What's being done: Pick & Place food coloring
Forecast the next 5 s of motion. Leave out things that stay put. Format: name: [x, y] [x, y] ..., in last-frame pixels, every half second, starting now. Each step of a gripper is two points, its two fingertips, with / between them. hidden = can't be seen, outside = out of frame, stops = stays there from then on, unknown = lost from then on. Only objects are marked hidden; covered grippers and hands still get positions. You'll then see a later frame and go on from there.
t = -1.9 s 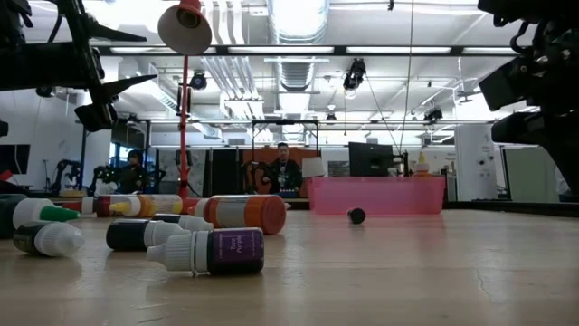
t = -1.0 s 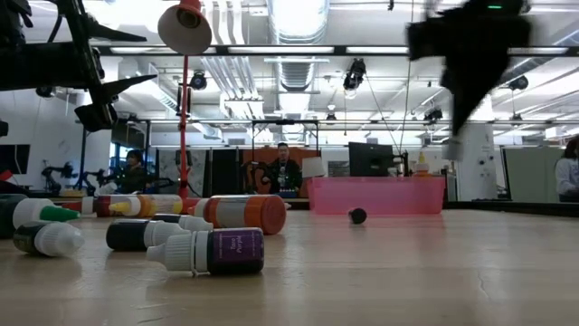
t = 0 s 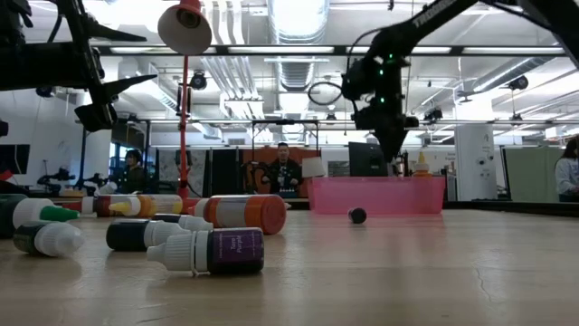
robot's right gripper: [390, 164]/[392, 163] [386, 189]/[388, 189] [381, 194]/[383, 194] [378, 191]/[383, 190] [362, 149]/[365, 150] [338, 113]/[330, 115] [351, 121]/[337, 125] [332, 122]/[340, 129] [316, 122]/[328, 128] [319, 129]/[335, 136] [344, 149]/[364, 154]

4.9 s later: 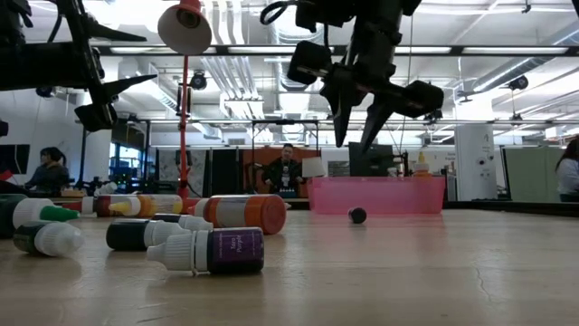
small black food coloring bottle with white cap: [356, 216] [356, 216] [356, 216] [356, 216] [356, 216] [359, 214] [354, 191] [353, 159] [381, 208] [383, 213] [385, 218]
robot's right gripper: [342, 147]/[362, 152] [338, 178]/[368, 186] [341, 190]/[374, 197] [332, 214]/[364, 221] [342, 218]/[365, 222] [356, 222]/[365, 223] [340, 182]/[346, 183] [358, 146]/[364, 148] [383, 209]/[391, 210] [370, 215]/[393, 216] [382, 214]/[410, 217]

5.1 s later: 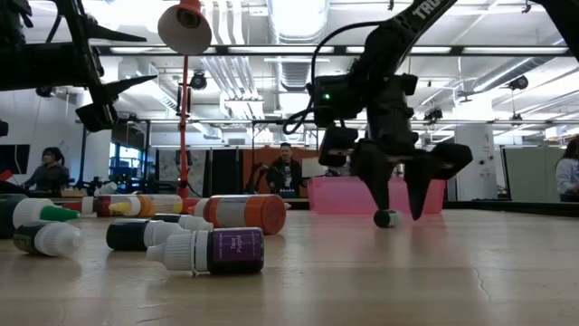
small black food coloring bottle with white cap: [387, 218] [398, 218] [398, 217] [397, 217] [397, 217] [397, 217] [396, 217] [394, 215] [391, 214] [426, 185] [518, 166]
robot's right gripper: [388, 214]/[415, 217] [368, 215]/[389, 219] [397, 169]/[405, 172] [452, 175]/[442, 177] [427, 213]/[422, 211] [424, 227]/[418, 224] [413, 227]/[405, 222] [410, 229]/[405, 226] [405, 224]/[402, 223] [438, 181]/[439, 182] [568, 146]/[575, 148]

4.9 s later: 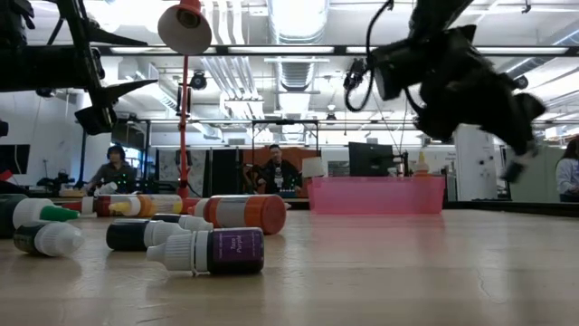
robot's right gripper: [536, 150]/[541, 152] outside outside outside outside outside outside outside outside outside [482, 129]/[488, 130]

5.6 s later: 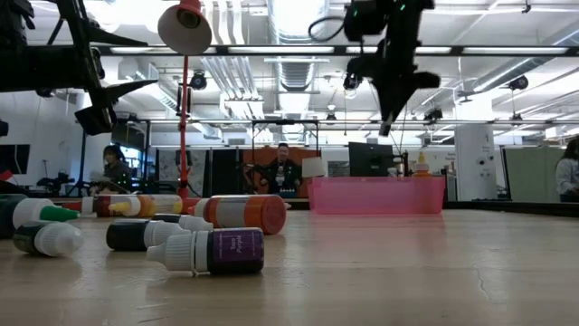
small black food coloring bottle with white cap: [385, 126] [381, 162] hidden hidden hidden hidden hidden hidden hidden hidden hidden
robot's right gripper: [386, 124]/[390, 124] [378, 175]/[381, 175] [377, 188]/[379, 187] [393, 190]/[395, 190] [394, 191]/[397, 191] [394, 188]/[399, 189] [357, 151]/[363, 155] [290, 116]/[294, 121] [272, 105]/[277, 110] [268, 106]/[274, 109] [265, 106]/[272, 110]

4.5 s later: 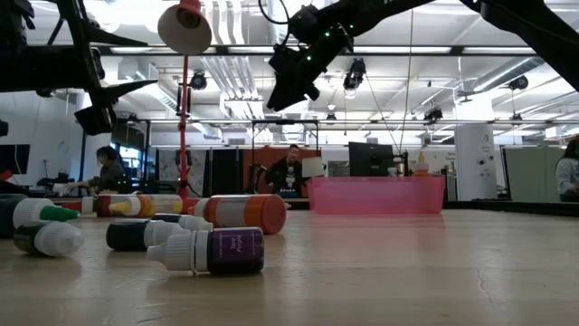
robot's left gripper: [156, 88]/[154, 59] [156, 88]/[154, 59] [156, 89]/[155, 60] [153, 100]/[154, 73] [151, 102]/[153, 76] [151, 105]/[154, 80] [152, 104]/[154, 78] [151, 96]/[151, 71] [178, 76]/[187, 53] [223, 84]/[233, 80] [265, 130]/[265, 130]
robot's right gripper: [268, 106]/[274, 109] [265, 106]/[272, 110] [266, 106]/[273, 111] [264, 114]/[271, 115] [272, 172]/[277, 172] [277, 192]/[280, 190] [276, 196]/[279, 196] [265, 135]/[268, 136] [304, 93]/[307, 96] [341, 74]/[343, 77] [359, 72]/[362, 75]

